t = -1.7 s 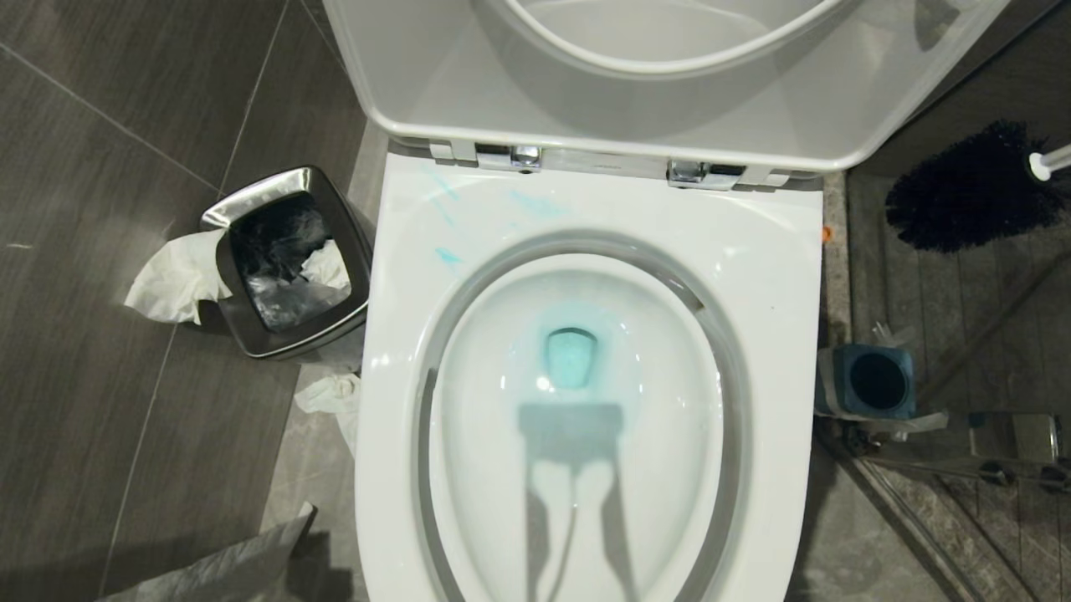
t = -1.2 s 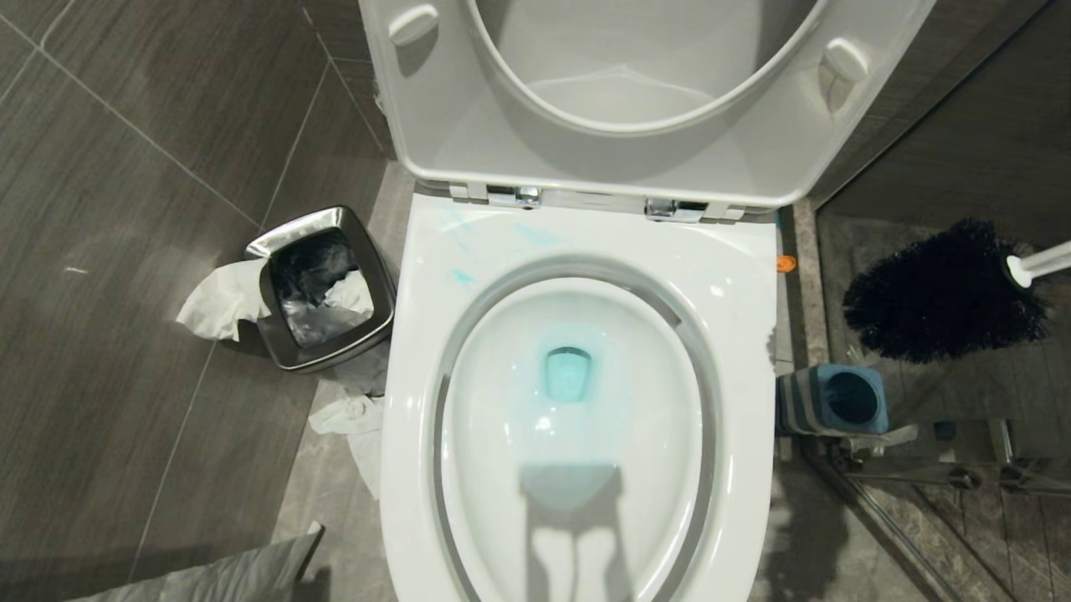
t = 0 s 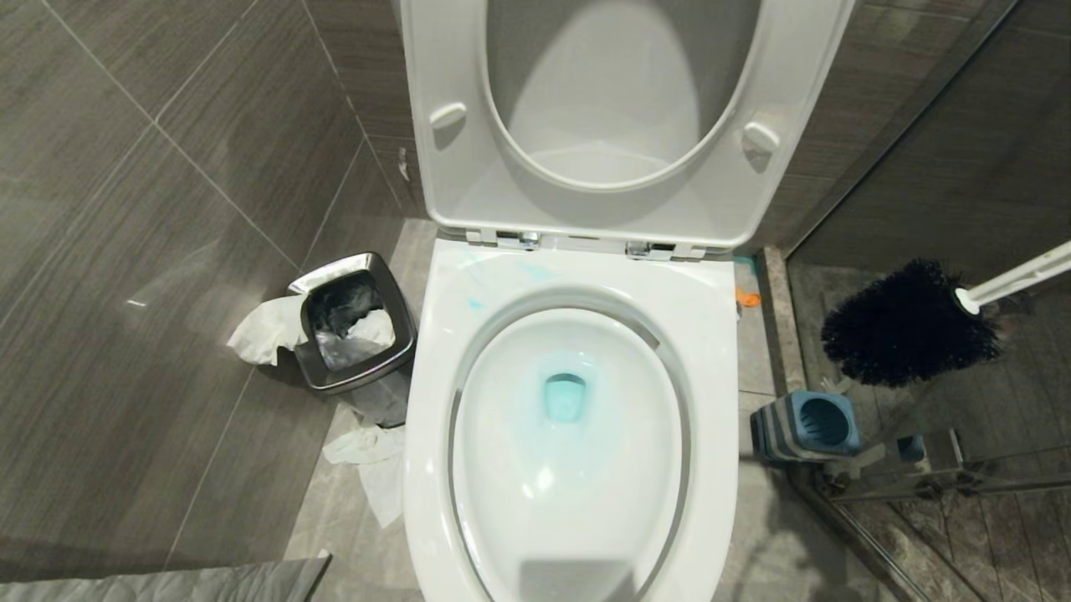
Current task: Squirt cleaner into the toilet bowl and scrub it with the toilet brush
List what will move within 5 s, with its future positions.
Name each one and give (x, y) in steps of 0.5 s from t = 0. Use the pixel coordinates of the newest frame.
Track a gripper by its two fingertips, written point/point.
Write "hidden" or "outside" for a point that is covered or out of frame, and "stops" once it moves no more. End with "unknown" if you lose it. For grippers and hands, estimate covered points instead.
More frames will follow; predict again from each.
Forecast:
toilet brush with white handle and dark bristles: (947, 311) (935, 286) (917, 256) (833, 212) (725, 241) (655, 295) (615, 326) (584, 353) (574, 378) (566, 401) (563, 410)
robot's right gripper: outside outside outside (914, 128)/(927, 131) (732, 206)/(744, 207) (666, 260)/(678, 260) (618, 299)/(628, 298) (592, 316)/(602, 316) (586, 333)/(594, 333) (575, 360)/(583, 360) (573, 351)/(581, 351)

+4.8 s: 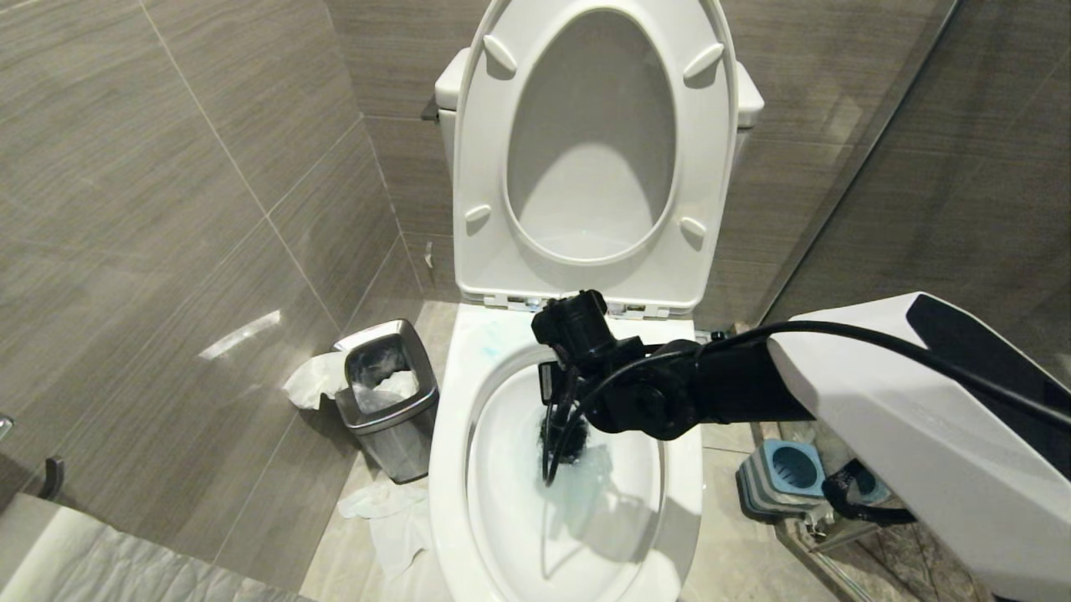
toilet brush with white handle and dark bristles: (562, 411) (563, 408) (565, 406) (567, 401) (580, 366) (612, 268) (630, 246) (643, 247) (686, 259) (777, 240) (897, 250)
robot's right gripper: (572, 367)/(580, 366) (593, 327)/(602, 326) (591, 331)/(601, 331) (577, 357)/(586, 357) (588, 328)/(597, 327) (625, 235)/(636, 235) (647, 203)/(660, 204) (660, 201)/(672, 202) (693, 222)/(706, 222) (788, 203)/(801, 202) (927, 218)/(940, 218)

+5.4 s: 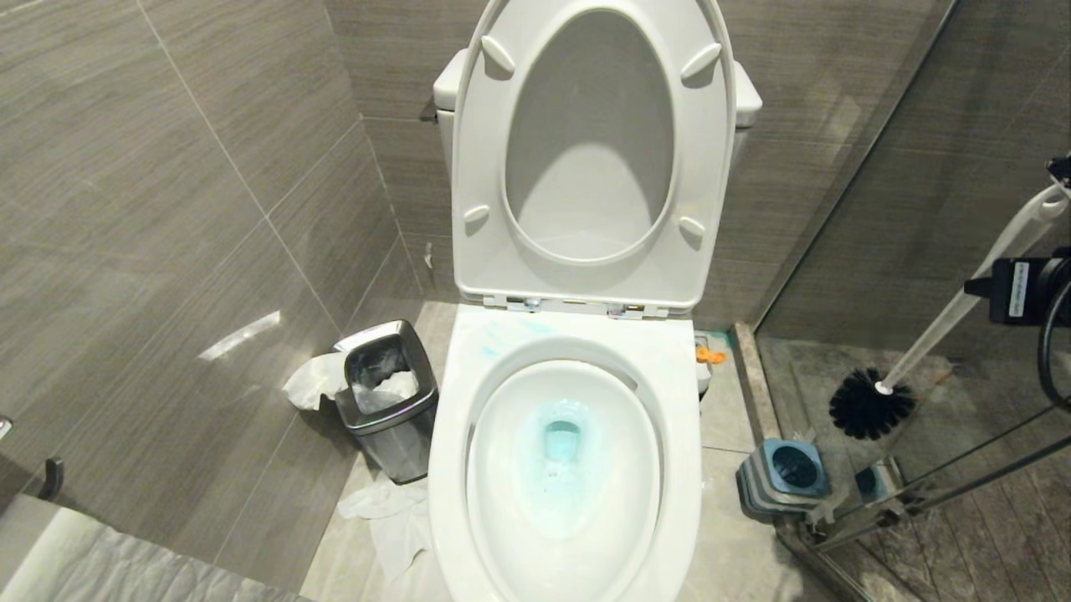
toilet brush with white handle and dark bristles: (951, 318) (921, 357) (895, 387) (876, 406) (860, 410) (846, 417) (834, 429) (827, 437) stops
robot's right gripper: (972, 287)/(984, 288) (943, 338)/(954, 338) (918, 368)/(929, 369) (898, 383)/(908, 384) (880, 386)/(889, 387) (864, 389)/(873, 390) (852, 414)/(861, 414) (842, 434)/(850, 434) (838, 434)/(846, 435) (837, 437)/(846, 438) (821, 435)/(867, 440)

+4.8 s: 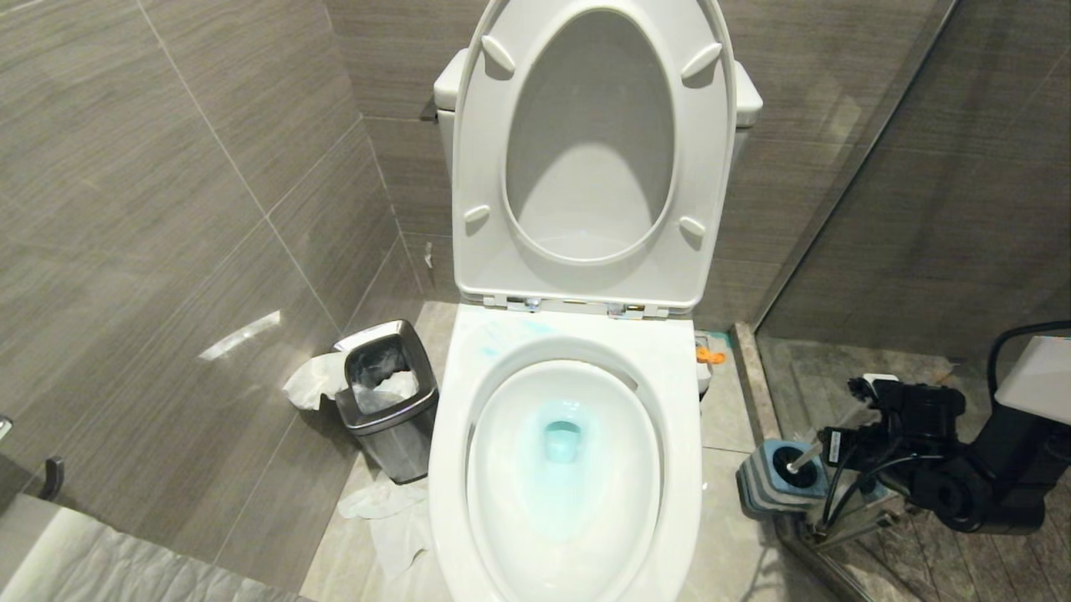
robot's right gripper: (824, 435)/(859, 439) (825, 445)/(885, 451) (857, 434)/(933, 439) (926, 406)/(953, 405) (975, 380)/(977, 380) (1031, 427)/(1033, 427) outside outside outside outside outside

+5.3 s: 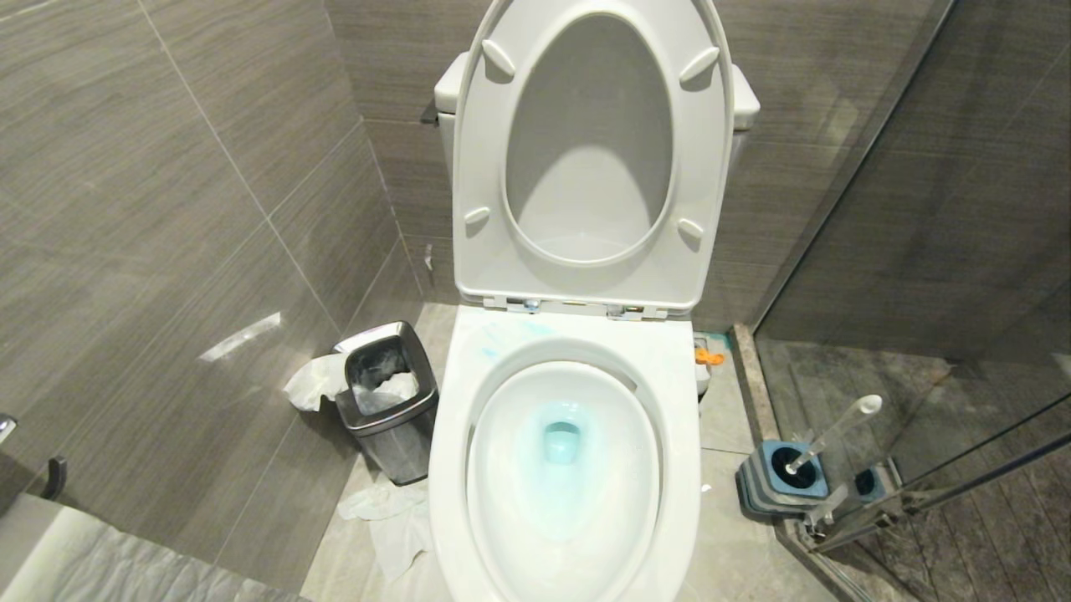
robot's left gripper: outside outside outside outside outside outside outside outside (120, 62)/(123, 62) (227, 38)/(230, 38) (264, 85)/(266, 85)

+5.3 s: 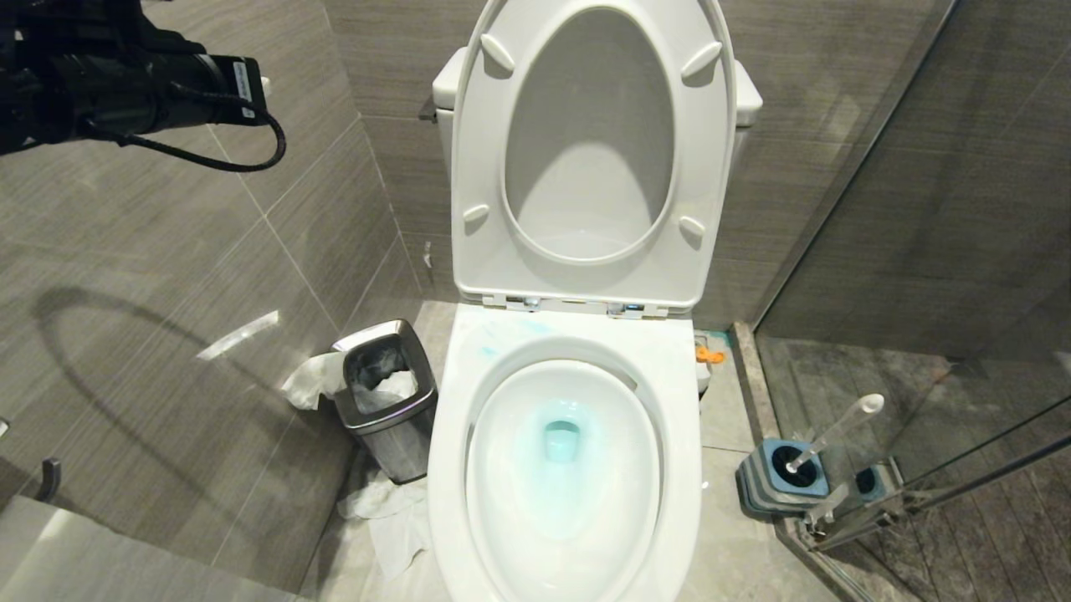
toilet brush with white handle and dark bristles: (827, 440) (827, 440) (827, 440) (845, 427) (863, 414) (883, 400) (909, 390) stops
robot's left gripper: (264, 86)/(267, 86) (265, 85)/(267, 86) (267, 80)/(269, 80) (280, 40)/(282, 40) (296, 14)/(299, 14) outside outside outside outside outside outside

